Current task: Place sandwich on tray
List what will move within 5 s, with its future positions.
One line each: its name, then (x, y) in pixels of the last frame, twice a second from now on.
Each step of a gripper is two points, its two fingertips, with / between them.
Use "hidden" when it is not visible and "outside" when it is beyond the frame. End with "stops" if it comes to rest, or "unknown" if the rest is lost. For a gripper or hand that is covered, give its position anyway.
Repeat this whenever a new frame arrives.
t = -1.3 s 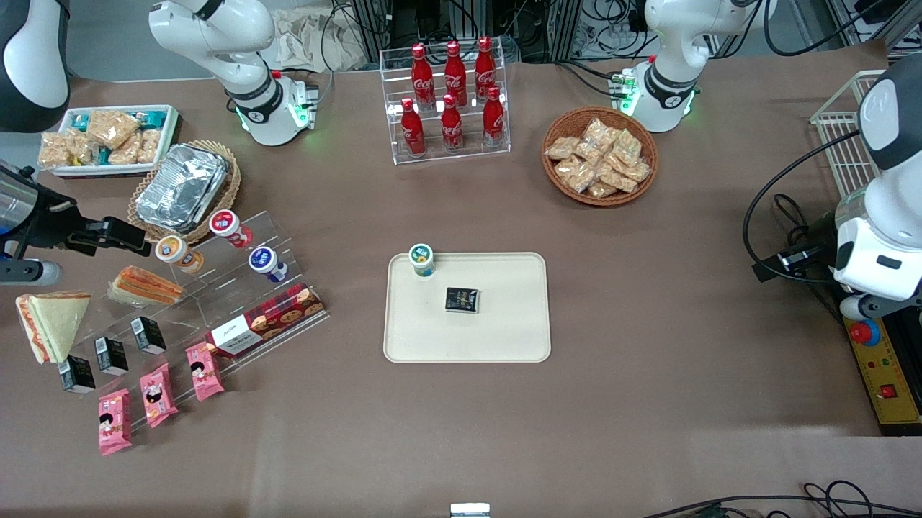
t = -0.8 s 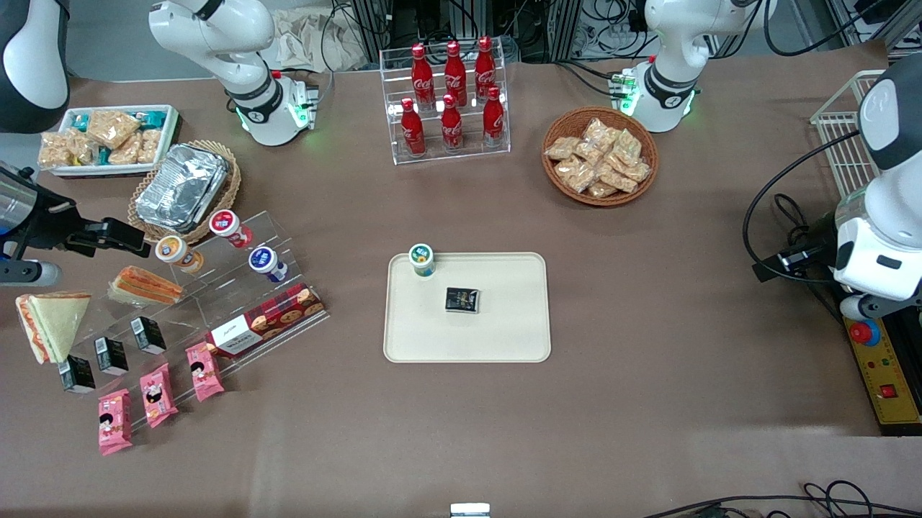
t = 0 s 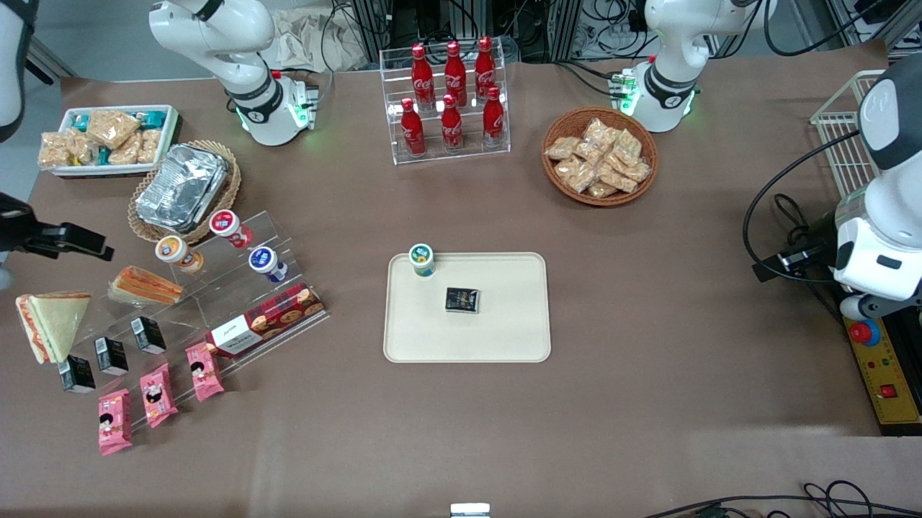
triangular wrapped sandwich: (52, 321) (53, 320) (54, 320) (56, 319) (57, 319) (58, 319) (55, 312) (73, 324) (203, 338) (331, 348) (396, 349)
left black gripper: (114, 256)/(108, 246) (79, 277)/(74, 267) (43, 298)/(40, 288) (43, 312)/(39, 302) (59, 317)/(55, 306) (71, 318)/(66, 309) (61, 310)/(57, 301) (80, 313)/(75, 303) (202, 328)/(203, 318) (323, 341)/(329, 332) (389, 345)/(397, 338)

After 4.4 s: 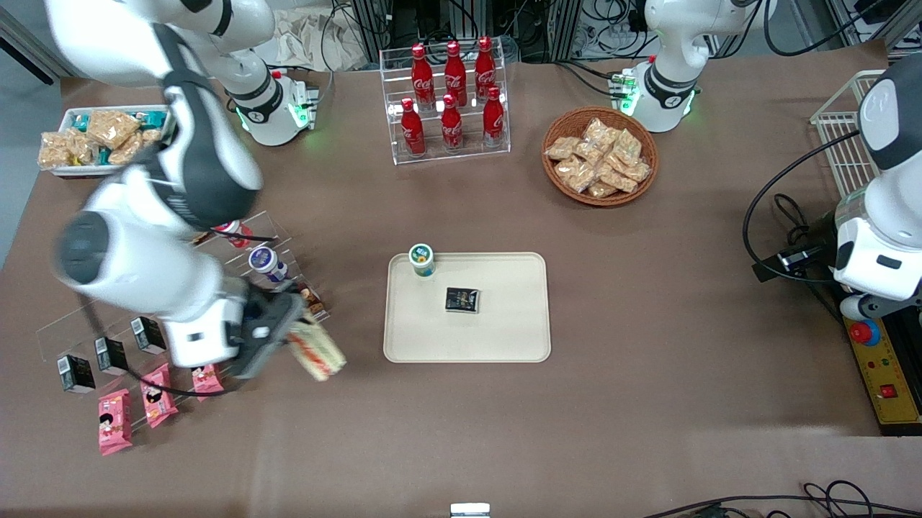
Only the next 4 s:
triangular wrapped sandwich: (313, 348) (377, 349) (442, 349) (461, 352) (456, 333) (457, 326) stops
left black gripper: (304, 340)/(310, 331) (370, 344)/(378, 336) (436, 349)/(446, 341) (455, 352)/(465, 345) (450, 342)/(465, 336) (448, 352)/(464, 342) (372, 334)/(381, 322) (290, 315)/(292, 301) (242, 304)/(239, 288)

